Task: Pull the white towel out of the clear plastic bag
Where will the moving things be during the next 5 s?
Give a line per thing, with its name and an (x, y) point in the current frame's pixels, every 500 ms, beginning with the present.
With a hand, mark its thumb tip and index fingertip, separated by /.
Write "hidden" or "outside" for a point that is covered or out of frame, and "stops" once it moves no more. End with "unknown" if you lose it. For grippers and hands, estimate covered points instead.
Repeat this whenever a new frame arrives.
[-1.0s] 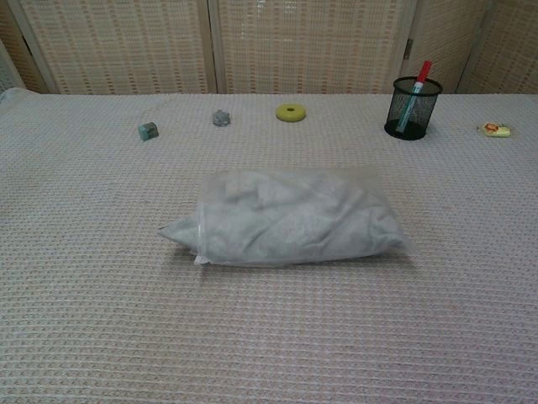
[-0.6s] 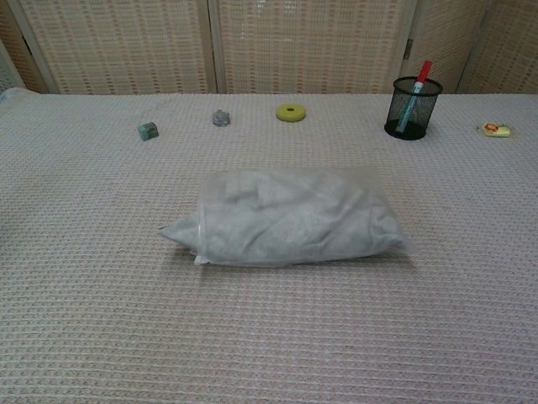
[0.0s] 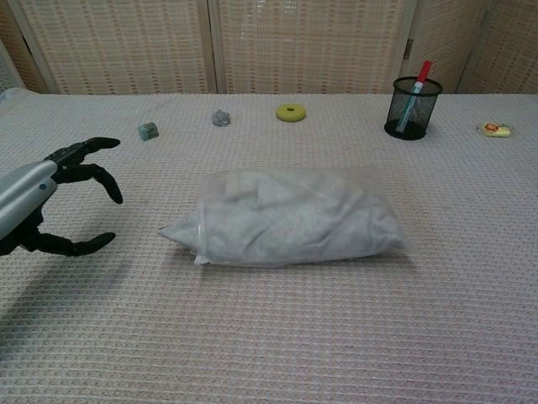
white towel: (293, 218) (293, 218) (293, 218) (294, 218) (297, 217) (295, 217) (293, 217) (291, 216) (287, 215) (281, 215) (233, 218)
clear plastic bag: (299, 217) (299, 217) (299, 217) (300, 217) (303, 216) (301, 216) (298, 216) (296, 215) (301, 213) (315, 210) (364, 208)
left robot hand: (113, 235)/(120, 202) (170, 246)/(180, 215) (181, 247)/(189, 221) (188, 243)/(190, 233) (194, 241)/(197, 231) (190, 237)/(194, 226) (188, 233)/(192, 223) (187, 231)/(191, 221) (178, 222)/(181, 211) (157, 205)/(160, 195) (102, 188)/(105, 178)
right robot hand: outside outside outside outside outside (422, 253)/(418, 221) (408, 258)/(405, 227) (395, 252)/(396, 231) (403, 237)/(408, 229) (426, 229)/(431, 222) (460, 220)/(465, 212)

